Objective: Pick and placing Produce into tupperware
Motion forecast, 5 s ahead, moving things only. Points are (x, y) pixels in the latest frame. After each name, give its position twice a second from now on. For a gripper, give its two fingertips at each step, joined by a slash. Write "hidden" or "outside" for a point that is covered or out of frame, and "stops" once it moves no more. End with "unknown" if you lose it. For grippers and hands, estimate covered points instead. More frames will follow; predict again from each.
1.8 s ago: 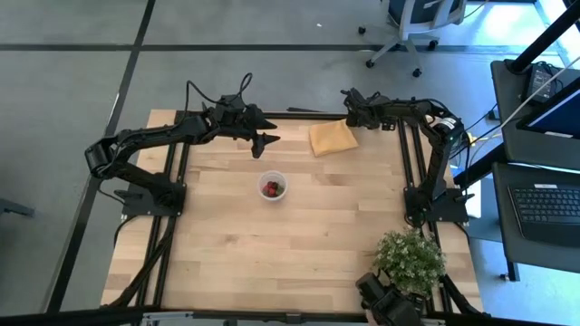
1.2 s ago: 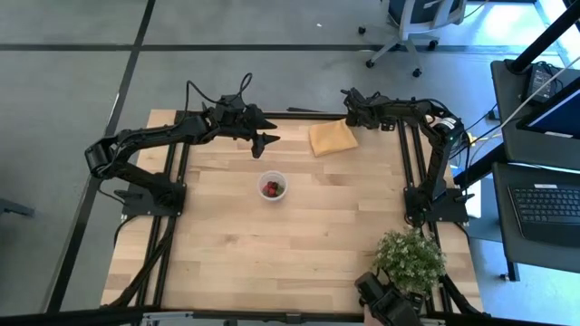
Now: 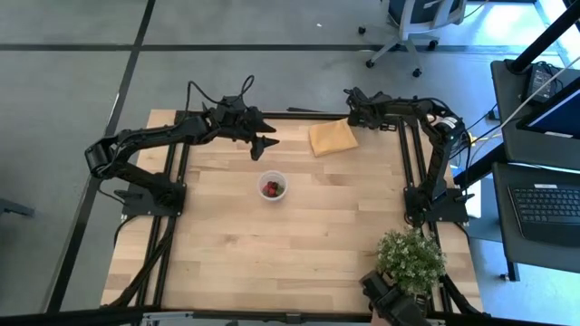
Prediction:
robot's left gripper: (276, 132)/(279, 142) (279, 137)/(281, 147) (279, 137)/(281, 147) (279, 137)/(281, 147) (280, 141)/(280, 152) (272, 135)/(271, 147) (266, 135)/(266, 147) stops
robot's right gripper: (370, 124)/(381, 126) (372, 126)/(378, 127) (371, 127)/(377, 127) (367, 132)/(373, 131) (344, 138)/(350, 136) (285, 153)/(288, 149) (272, 178)/(274, 172) (272, 188)/(274, 182) (276, 190)/(278, 183) (275, 190)/(278, 183) (275, 173)/(278, 164)

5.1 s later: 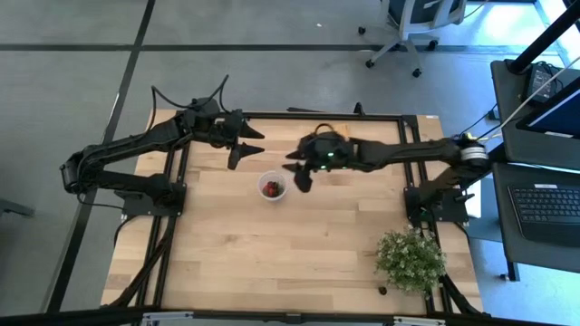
robot's left gripper: (264, 138)/(264, 149) (260, 125)/(264, 136) (248, 106)/(258, 111) (248, 116)/(258, 116) (244, 118)/(253, 118) (244, 122)/(253, 122) (245, 118)/(254, 117) stops
robot's right gripper: (281, 168)/(284, 159) (308, 164)/(312, 154) (319, 154)/(324, 145) (323, 149)/(328, 139) stops

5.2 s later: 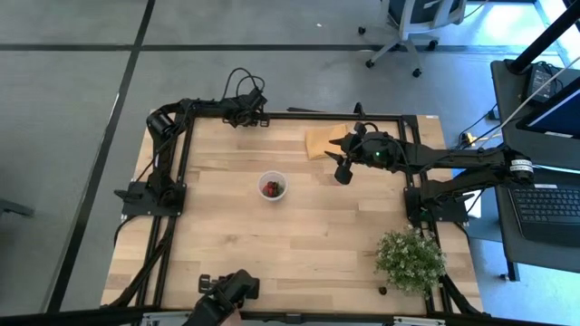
robot's left gripper: (248, 119)/(250, 119) (252, 109)/(255, 109) (268, 121)/(270, 122) (273, 165)/(273, 168) (271, 186)/(272, 189) (271, 186)/(272, 189) (271, 187)/(272, 189) (271, 184)/(272, 192) (278, 178)/(279, 188) (283, 159)/(284, 171) (276, 168)/(278, 179)
robot's right gripper: (325, 152)/(329, 142) (325, 152)/(329, 142) (325, 152)/(329, 142) (324, 152)/(329, 142) (324, 151)/(329, 143) (324, 151)/(329, 144) (324, 151)/(329, 144) (324, 151)/(329, 143) (322, 152)/(326, 142) (327, 175)/(328, 161) (330, 239)/(329, 226)

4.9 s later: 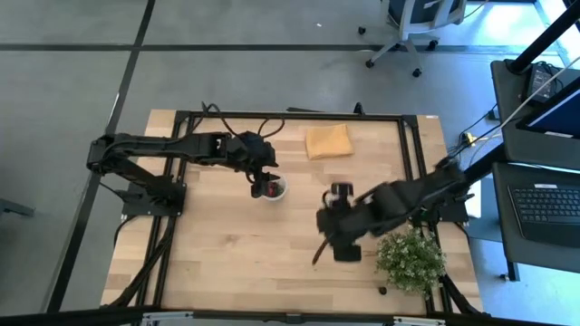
robot's left gripper: (278, 166)/(279, 177) (274, 175)/(277, 185) (273, 182)/(275, 193) stops
robot's right gripper: (326, 228)/(326, 214) (334, 271)/(334, 259) (341, 286)/(340, 274) (348, 293)/(347, 274) (370, 295)/(370, 274) (384, 305)/(380, 285) (379, 305)/(375, 286) (383, 297)/(379, 278) (388, 298)/(384, 280) (389, 297)/(386, 282) (388, 296)/(386, 285)

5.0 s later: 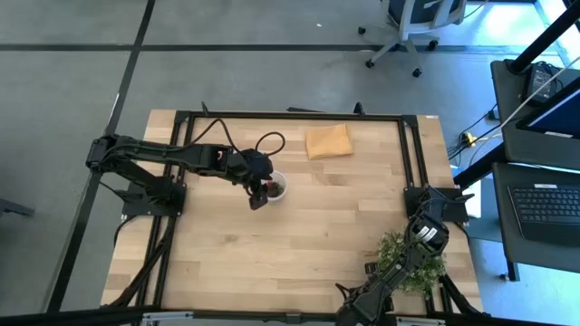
robot's left gripper: (272, 180)/(274, 190) (272, 177)/(274, 188) (272, 177)/(274, 188) (269, 180)/(271, 190) (257, 179)/(258, 191) (236, 158)/(236, 171) (238, 159)/(238, 171) (233, 162)/(233, 173) stops
robot's right gripper: (388, 296)/(386, 285) (387, 290)/(387, 290) (377, 297)/(377, 297) (361, 279)/(361, 279) (314, 238)/(314, 238) (266, 192)/(266, 192) (267, 179)/(267, 179) (270, 187)/(270, 187) (274, 189)/(274, 189) (274, 191)/(275, 188) (274, 181)/(276, 176)

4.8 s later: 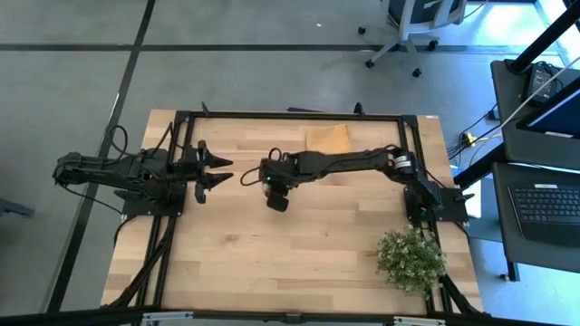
robot's left gripper: (233, 163)/(234, 174) (231, 162)/(231, 172) (227, 155)/(228, 165) (213, 145)/(216, 155) (207, 141)/(212, 148) (219, 147)/(223, 154) stops
robot's right gripper: (274, 189)/(275, 183) (295, 161)/(297, 155) (341, 158)/(344, 152) (365, 151)/(367, 146) (380, 141)/(383, 137) (378, 145)/(381, 141) (373, 149)/(376, 146) stops

